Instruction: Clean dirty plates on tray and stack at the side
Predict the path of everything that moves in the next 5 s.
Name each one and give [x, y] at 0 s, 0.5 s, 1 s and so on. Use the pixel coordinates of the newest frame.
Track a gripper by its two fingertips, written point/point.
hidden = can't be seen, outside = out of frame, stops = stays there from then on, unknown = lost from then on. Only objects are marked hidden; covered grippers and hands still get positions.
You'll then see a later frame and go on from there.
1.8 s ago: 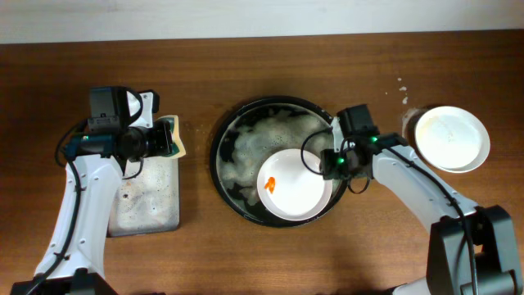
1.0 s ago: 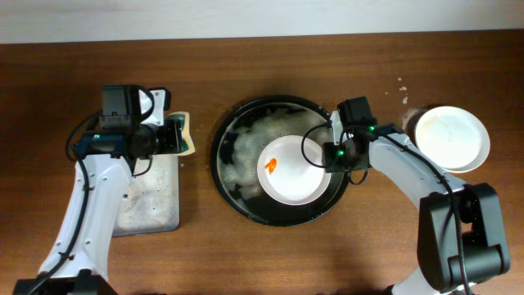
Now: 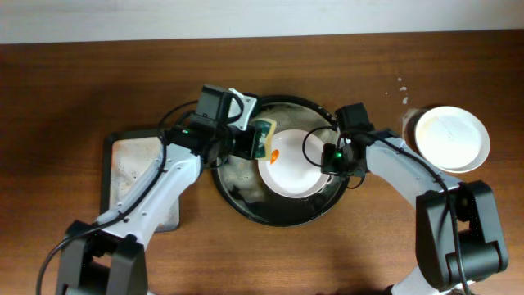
pale pink plate: [295, 164] [302, 160] [300, 159] [299, 159] [297, 158] [304, 158] [311, 159] [326, 154] [341, 140] stops
green and yellow sponge: [264, 139] [293, 153] [286, 155] [281, 157] [280, 157] [265, 149] [250, 141] [239, 136] stops
robot's left gripper: [262, 139]/[262, 139] [294, 152]/[294, 152] [285, 157]/[285, 157] [277, 155]/[277, 155] [276, 155]/[276, 155] [264, 155]/[264, 155] [243, 140]/[243, 140] [237, 130]/[237, 130] stops
robot's right gripper: [330, 167]/[330, 167] [338, 156]/[338, 156] [341, 158]/[341, 158] [327, 163]/[335, 162] [331, 160]/[331, 160] [331, 163]/[332, 163] [336, 164]/[336, 164] [353, 139]/[353, 139] [361, 127]/[361, 127] stops

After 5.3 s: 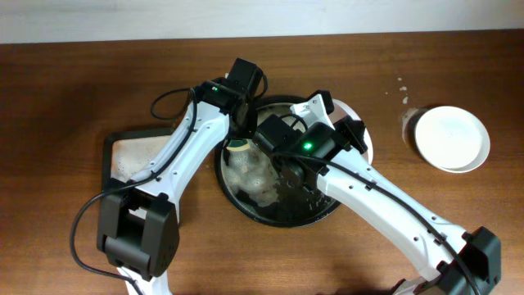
pale pink plate: [342, 138] [341, 137] [338, 137] [340, 137] [369, 134] [449, 131] [454, 138] [454, 138] hidden [454, 138] [454, 138]
green and yellow sponge: [238, 136] [192, 143] [154, 165] [148, 172] stops
robot's left gripper: [237, 131]/[237, 131] [188, 137]/[188, 137] [144, 166]/[144, 166] [123, 166]/[163, 161] [172, 132]/[208, 129] [189, 129]/[227, 131] [194, 131]/[229, 134] [142, 141]/[192, 147] stops
robot's right gripper: [361, 126]/[361, 126] [361, 126]/[361, 126] [358, 127]/[359, 127] [358, 128]/[358, 128] [425, 124]/[425, 124] [481, 152]/[481, 152] [462, 103]/[482, 117] [309, 138]/[346, 126] [316, 141]/[361, 123] [384, 164]/[435, 161] [373, 185]/[417, 185]

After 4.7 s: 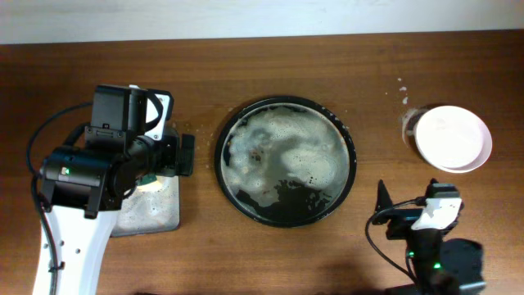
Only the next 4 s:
robot's left gripper: [140, 142]/[190, 148] [140, 142]/[190, 148] [140, 142]/[190, 148] [71, 151]/[132, 144] [89, 191]/[143, 181] [113, 193]/[159, 186] stops
robot's right gripper: [381, 182]/[429, 180] [371, 180]/[414, 181] stops

